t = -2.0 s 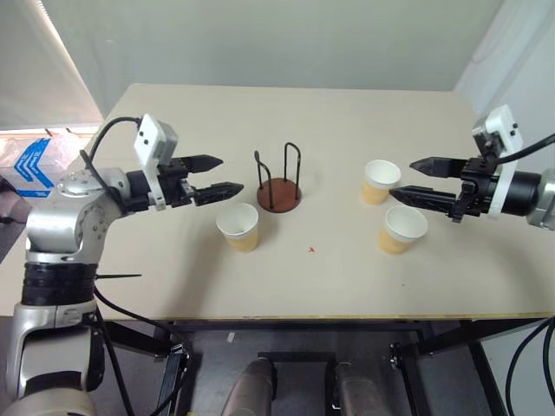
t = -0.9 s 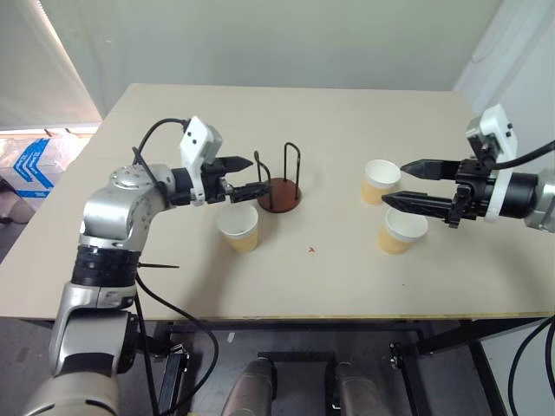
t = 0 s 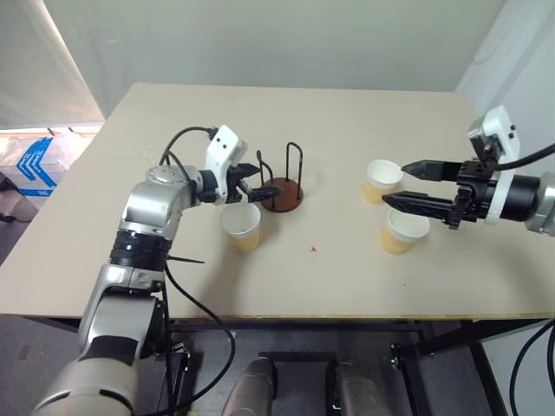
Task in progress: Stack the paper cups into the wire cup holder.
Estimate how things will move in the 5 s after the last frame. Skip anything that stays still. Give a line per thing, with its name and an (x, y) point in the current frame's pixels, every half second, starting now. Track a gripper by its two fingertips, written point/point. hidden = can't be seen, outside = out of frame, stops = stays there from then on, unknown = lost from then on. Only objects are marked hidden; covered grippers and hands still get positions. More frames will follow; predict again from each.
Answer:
wire cup holder with wooden base: (279, 184) (280, 183) (286, 181) (311, 181) (335, 219) (339, 237) (341, 240) (339, 241) (335, 240) stops
left gripper: (261, 170)/(283, 190) (271, 171)/(287, 188) (285, 175)/(288, 177) (308, 172)/(310, 176) (332, 209)/(334, 212) (337, 230)/(339, 234) (334, 233)/(335, 249) (315, 211)/(319, 248) (299, 174)/(305, 213) (286, 175)/(294, 214) (272, 177)/(282, 216)
right gripper: (401, 169)/(382, 198) (400, 171)/(381, 199) (402, 173)/(382, 200) (413, 169)/(393, 200) (434, 179)/(418, 223) (469, 163)/(453, 211) (457, 164)/(442, 212) (441, 154)/(426, 199) (413, 145)/(401, 180) (399, 162)/(392, 185) (385, 179)/(382, 191)

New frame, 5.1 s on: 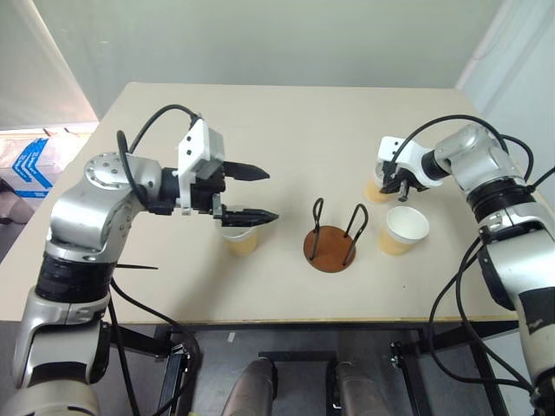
tan and white paper cup: (382, 181) (377, 140) (340, 186) (339, 204) (330, 229) (329, 229) (329, 229) (329, 229) (331, 229) (334, 230) (338, 232)
tan and white paper cup: (238, 231) (238, 231) (235, 228) (235, 228) (235, 228) (230, 228) (229, 228) (227, 228) (235, 225) (274, 211) (329, 192)
left gripper: (270, 177)/(279, 217) (271, 186)/(275, 227) (268, 188)/(270, 228) (269, 189)/(271, 229) (267, 191)/(269, 231) (230, 203)/(227, 245) (224, 217)/(216, 257) (225, 229)/(220, 254) (232, 232)/(233, 240) (268, 216)/(270, 226) (318, 194)/(321, 207)
right gripper: (382, 183)/(380, 192) (387, 140)/(376, 156) (353, 192)/(347, 207) (346, 206)/(350, 218) (331, 179)/(336, 215) (325, 154)/(322, 189) (341, 171)/(341, 210) (359, 190)/(363, 233) (387, 179)/(388, 222) (411, 160)/(408, 205) (423, 139)/(416, 186)

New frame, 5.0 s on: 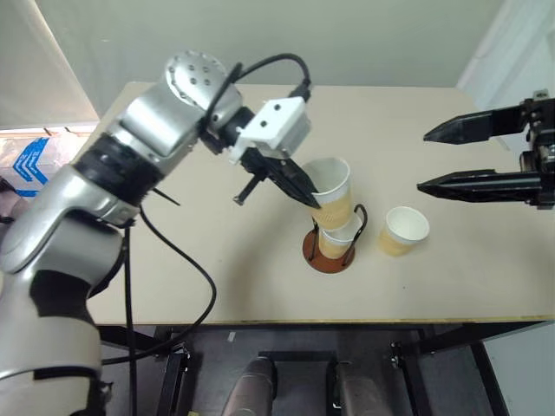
tan and white paper cup: (338, 232) (342, 236) (339, 239) (341, 239) (340, 239) (335, 237) (332, 235) (329, 236) stops
tan and white paper cup: (329, 192) (340, 200) (341, 226) (343, 233) (342, 233) (337, 231) (333, 229) (331, 230) stops
tan and white paper cup: (403, 231) (409, 234) (414, 236) (414, 236) (412, 235) (406, 233) (405, 225) (406, 196) (356, 175) (339, 204) (326, 224)
left gripper: (318, 194)/(321, 207) (331, 203)/(331, 215) (338, 226)/(331, 239) (356, 193)/(331, 226) (288, 136)/(283, 171) (234, 155)/(237, 183) (236, 161)/(240, 189) (236, 175)/(237, 205) (240, 184)/(240, 214) stops
right gripper: (423, 139)/(416, 186) (439, 135)/(428, 180) (452, 126)/(436, 170) (453, 151)/(436, 191) (445, 204)/(432, 241) (412, 228)/(410, 262) (410, 226)/(407, 251) (413, 205)/(405, 216) (372, 179)/(360, 200) (351, 200)/(346, 222) (323, 189)/(330, 224)

